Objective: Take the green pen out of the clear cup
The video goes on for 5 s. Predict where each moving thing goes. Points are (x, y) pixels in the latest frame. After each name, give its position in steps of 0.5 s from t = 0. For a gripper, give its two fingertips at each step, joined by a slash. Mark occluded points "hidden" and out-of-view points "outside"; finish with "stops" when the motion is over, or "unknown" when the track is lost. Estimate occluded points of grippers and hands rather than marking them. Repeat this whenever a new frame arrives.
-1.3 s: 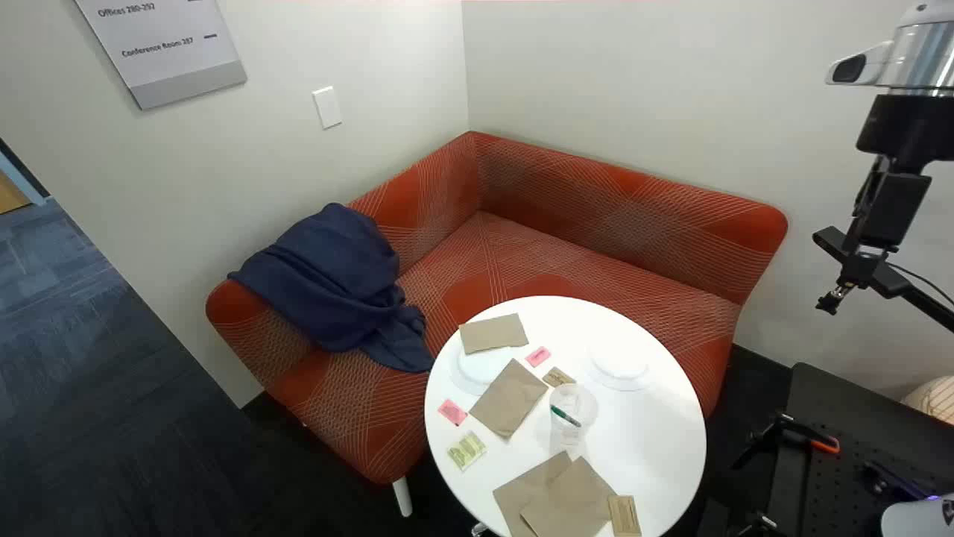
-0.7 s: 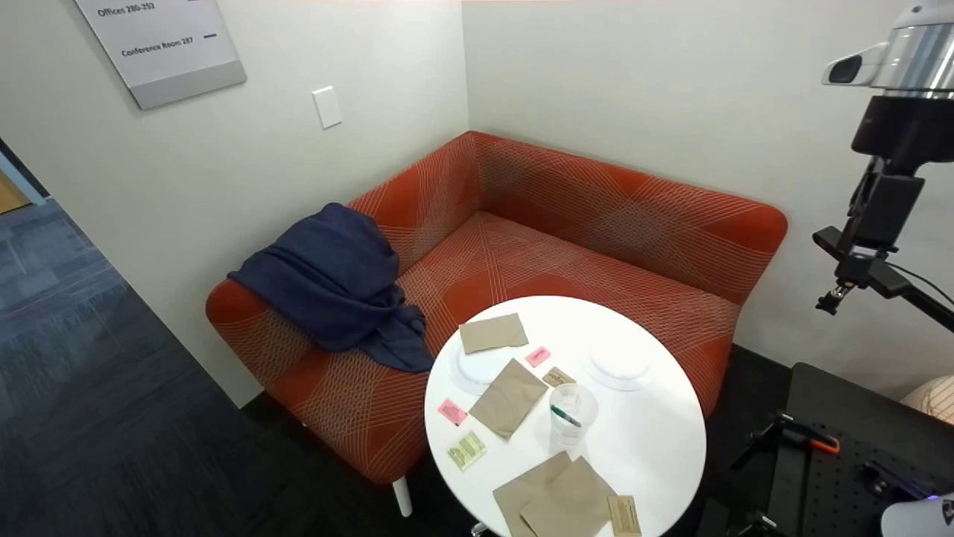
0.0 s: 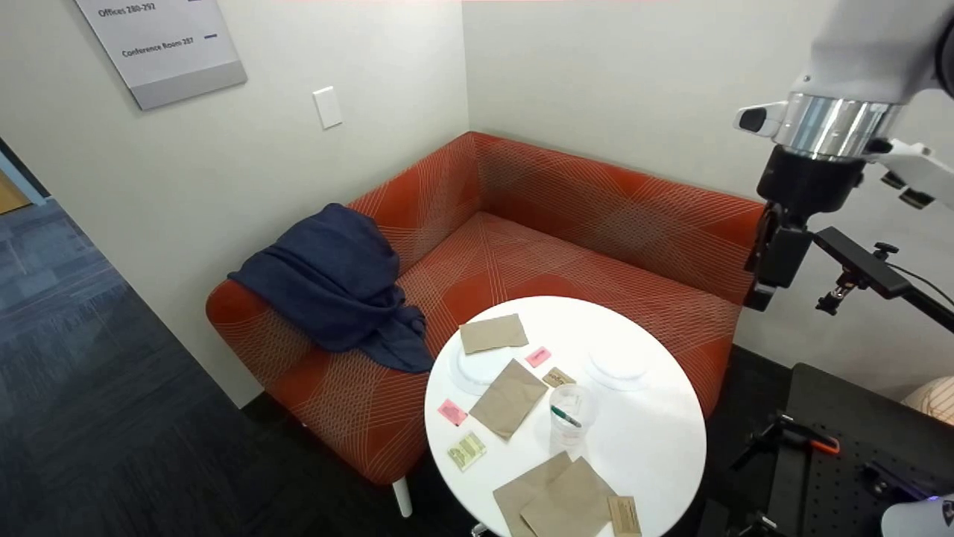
gripper: (748, 271)/(750, 304) (689, 296)/(698, 335) (650, 308)/(661, 352) (642, 316)/(653, 361) (641, 317)/(651, 361) (626, 327)/(638, 371) (597, 346)/(608, 384) (596, 364)/(606, 390) (599, 374)/(610, 398) (594, 385)/(604, 409) (580, 389)/(589, 412)

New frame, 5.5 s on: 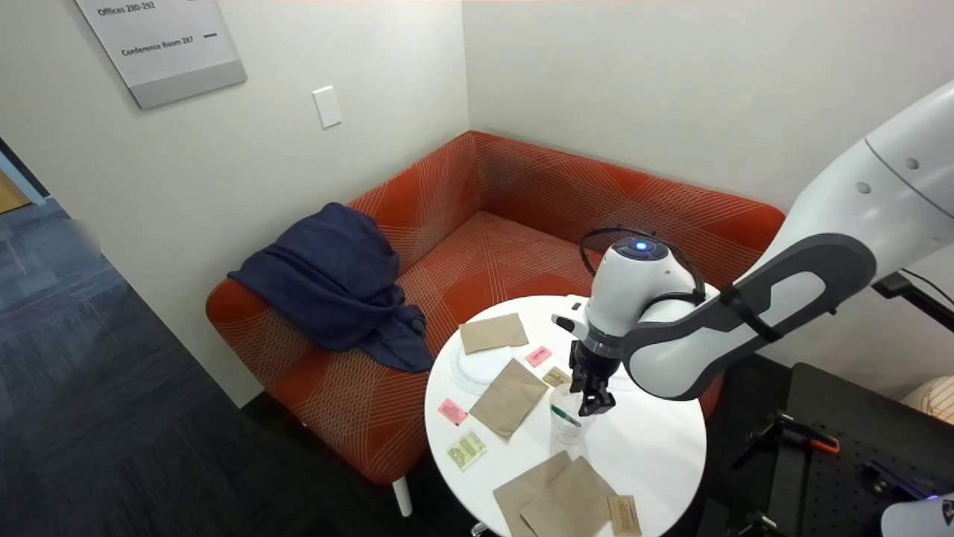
green pen: (565, 416) (565, 416) (565, 416) (564, 417) (563, 418) (559, 406) (560, 385) (566, 335) (572, 288) stops
gripper: (574, 390)/(583, 412) (570, 399)/(579, 419) (564, 402)/(572, 420) (560, 409)/(565, 422) (557, 410)/(560, 417) (553, 398)/(556, 406) (555, 378)/(558, 387) (556, 334)/(557, 343) (571, 276)/(569, 282) (580, 264)/(576, 268) (573, 272)/(568, 276)

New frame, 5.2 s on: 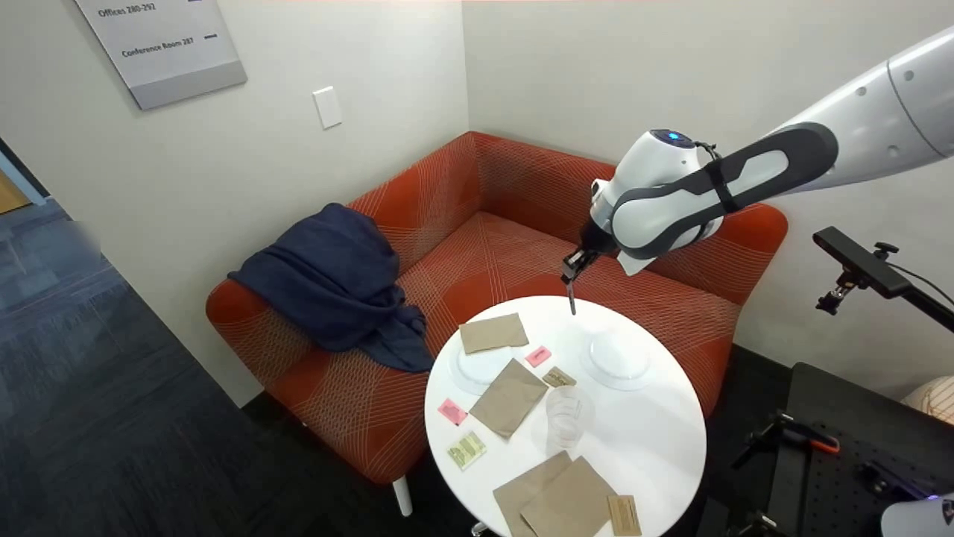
green pen: (571, 288) (568, 299) (563, 316) (570, 325) (574, 331) (571, 337) (546, 351) (553, 345) stops
gripper: (570, 276)/(566, 280) (569, 289)/(564, 292) (565, 305)/(560, 308) (570, 315)/(565, 317) (575, 320)/(570, 322) (574, 323)/(567, 327) (573, 313)/(551, 324) (562, 285)/(536, 300) (591, 267)/(565, 286) (631, 272)/(608, 296) (646, 276)/(624, 302)

